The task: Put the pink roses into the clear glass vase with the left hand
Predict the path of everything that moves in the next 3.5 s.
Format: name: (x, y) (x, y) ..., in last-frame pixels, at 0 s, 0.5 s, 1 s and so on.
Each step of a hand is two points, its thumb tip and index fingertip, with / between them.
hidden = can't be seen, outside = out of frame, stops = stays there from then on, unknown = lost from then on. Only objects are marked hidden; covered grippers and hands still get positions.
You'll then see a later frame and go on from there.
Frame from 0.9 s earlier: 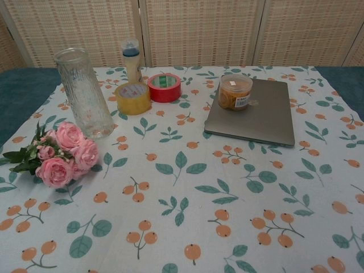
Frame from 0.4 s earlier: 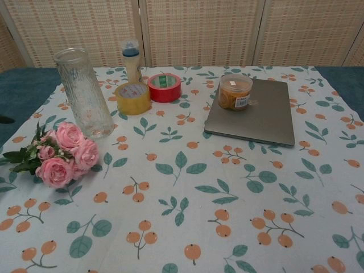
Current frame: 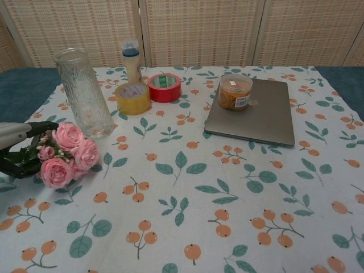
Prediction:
pink rose bouquet: (56, 155) (66, 153) (39, 118) (32, 48) (49, 20) (65, 22) (66, 28) (64, 33)
left robot hand: (57, 126)/(40, 167) (64, 135)/(52, 169) (30, 98)/(28, 139) outside outside outside (53, 8)/(78, 23) (48, 20)/(78, 51)

